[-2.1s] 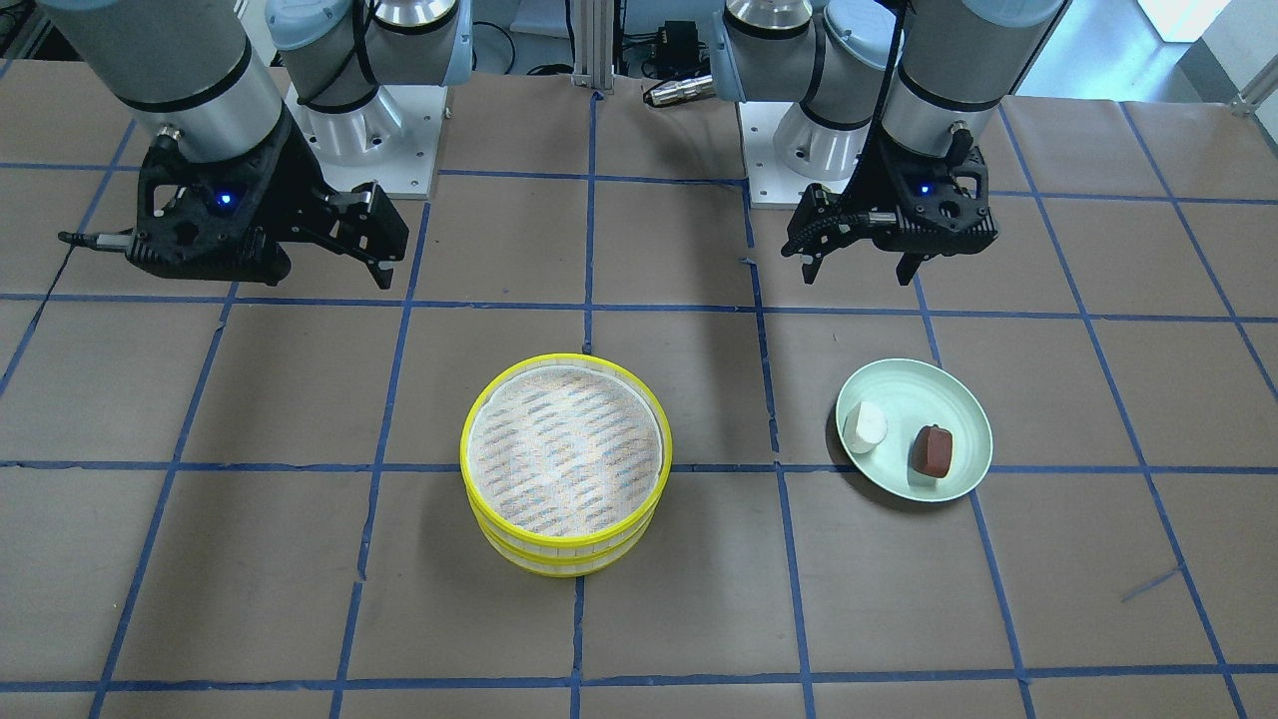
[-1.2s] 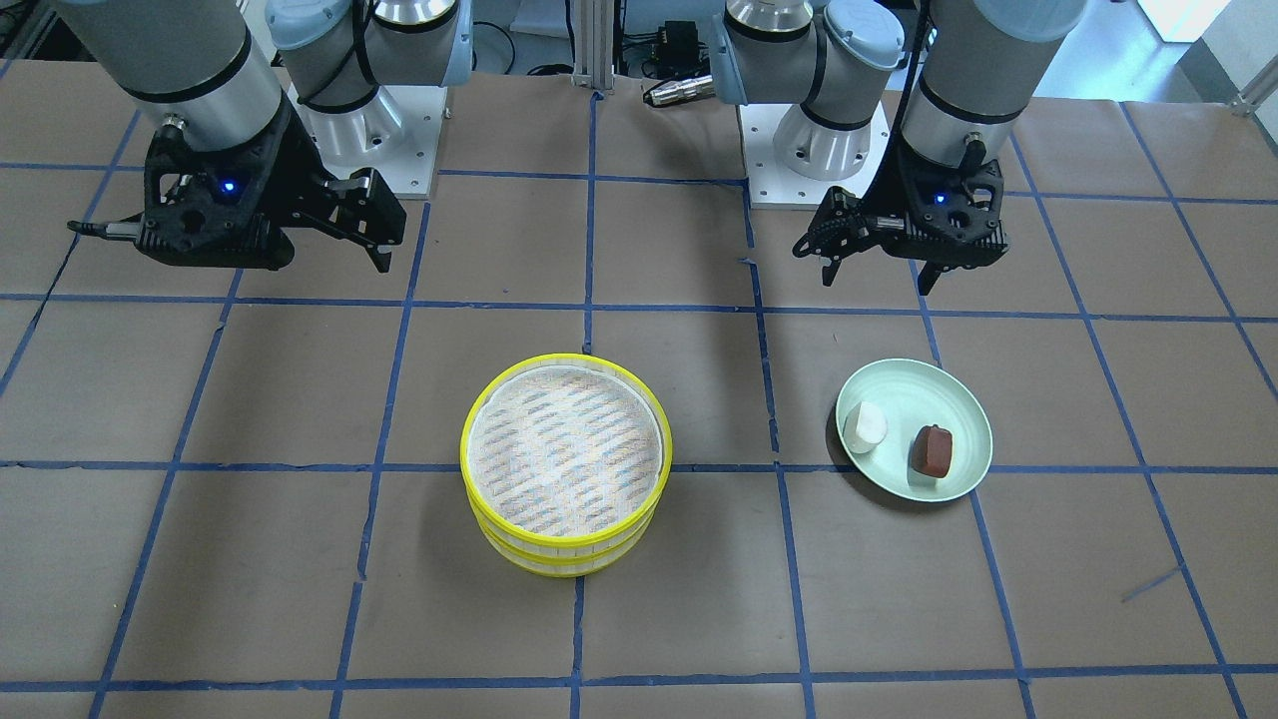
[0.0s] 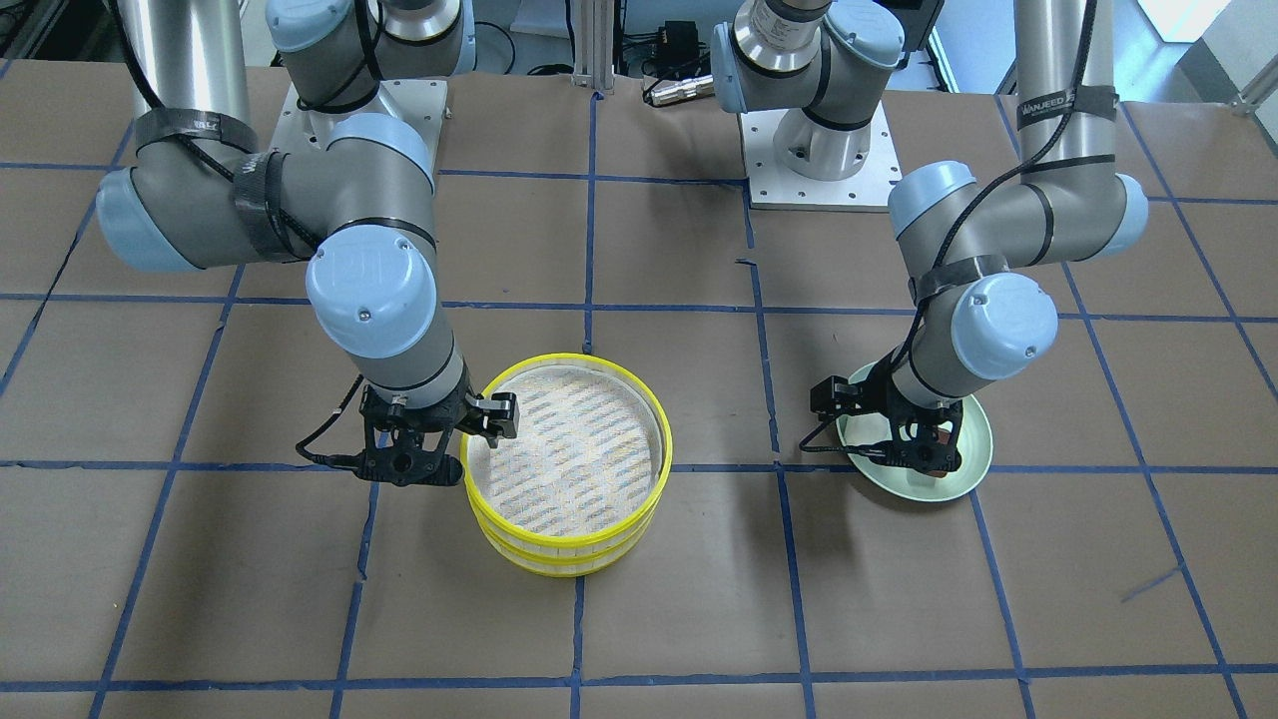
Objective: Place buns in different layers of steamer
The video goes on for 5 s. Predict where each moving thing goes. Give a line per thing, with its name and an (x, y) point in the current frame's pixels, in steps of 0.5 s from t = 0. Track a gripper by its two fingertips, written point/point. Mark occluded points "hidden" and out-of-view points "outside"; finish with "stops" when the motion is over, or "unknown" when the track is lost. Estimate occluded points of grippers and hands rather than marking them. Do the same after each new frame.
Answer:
yellow-rimmed steamer layer: (565, 455) (562, 452) (492, 439) (415, 426) (383, 429) (380, 429) (381, 429) (383, 429) (387, 429) (398, 429) (436, 431)
white bun: (865, 425) hidden hidden hidden hidden hidden (757, 401) (668, 446) (590, 482) (550, 491) (547, 491)
robot's left gripper: (892, 419)/(825, 413) (885, 429)/(839, 426) (897, 437)/(850, 434) (898, 436)/(851, 433) (879, 434)/(867, 434) (890, 413)/(886, 413) (773, 391)/(769, 391) (639, 434)/(634, 435) (635, 449)/(600, 452) (690, 449)/(610, 447) (874, 452)/(792, 438)
robot's right gripper: (493, 439)/(421, 434) (463, 439)/(448, 438) (434, 420)/(427, 419) (311, 416)/(303, 416) (271, 424)/(263, 424) (270, 423)/(262, 423) (272, 421)/(264, 421) (273, 420)/(265, 420) (276, 419)/(268, 419) (289, 417)/(281, 416) (321, 413)/(314, 412)

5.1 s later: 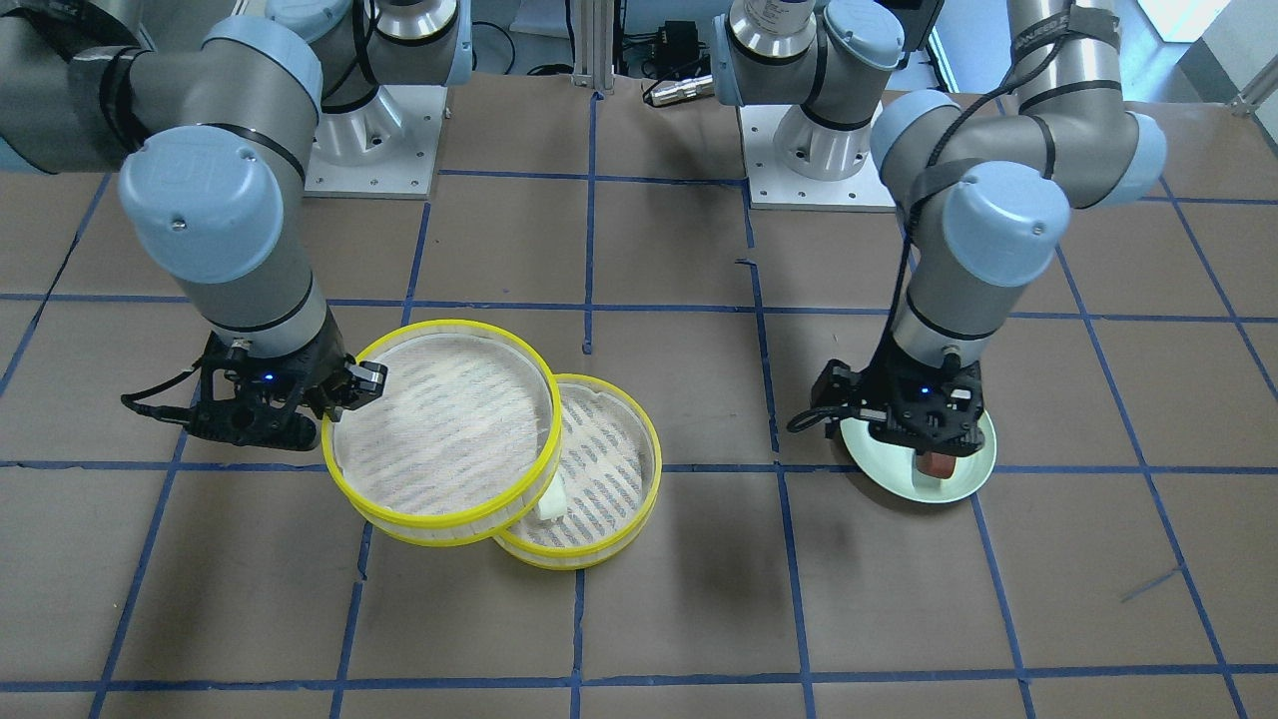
yellow-rimmed steamer layer: (443, 431) (515, 446) (561, 454) stops
brown bun: (933, 449) (933, 449) (933, 449) (933, 449) (933, 449) (938, 453) (926, 460) (816, 446) (705, 431) (635, 452) (600, 472)
robot's left gripper: (904, 448)/(822, 434) (960, 428)/(885, 415) (962, 433)/(889, 421) (966, 437)/(893, 425) (958, 443)/(896, 432) (958, 439)/(938, 437) (946, 433)/(940, 432) (827, 406)/(820, 405) (708, 401)/(701, 401) (624, 420)/(617, 420) (656, 415)/(587, 414)
robot's right gripper: (332, 412)/(324, 412) (424, 418)/(416, 417) (471, 429)/(464, 427) (471, 428)/(464, 426) (463, 424)/(457, 422) (466, 419)/(459, 417) (469, 422)/(462, 420) (478, 426)/(435, 416) (420, 404)/(329, 392) (383, 378)/(290, 367) (383, 369)/(290, 358)

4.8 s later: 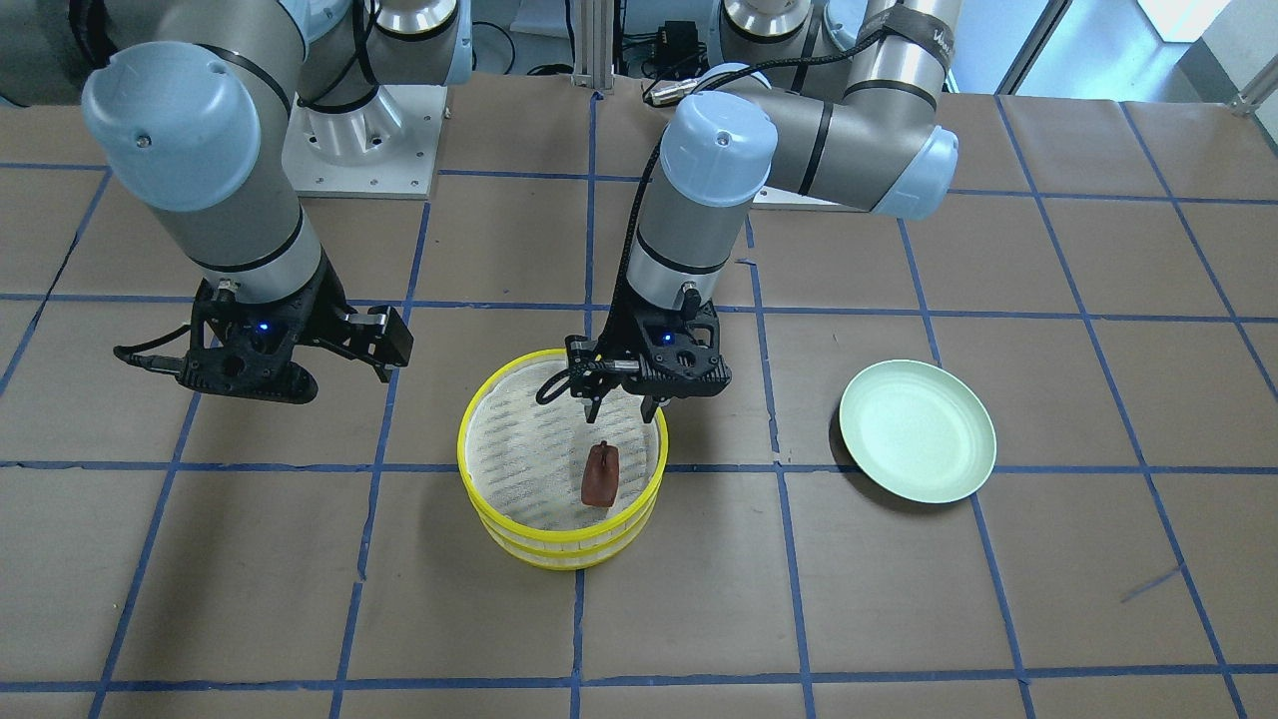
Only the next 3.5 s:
robot's left gripper: (642, 418)/(593, 418) (702, 409)/(619, 401) (822, 403)/(737, 391) (896, 377)/(807, 367) (941, 333)/(849, 325) (938, 257)/(844, 246) (916, 232)/(825, 216) (912, 225)/(821, 209)
robot's right gripper: (384, 374)/(291, 363) (379, 348)/(284, 337) (378, 339)/(282, 328) (374, 337)/(277, 325) (372, 320)/(273, 309) (370, 313)/(270, 303) (369, 281)/(266, 277) (374, 275)/(271, 273)

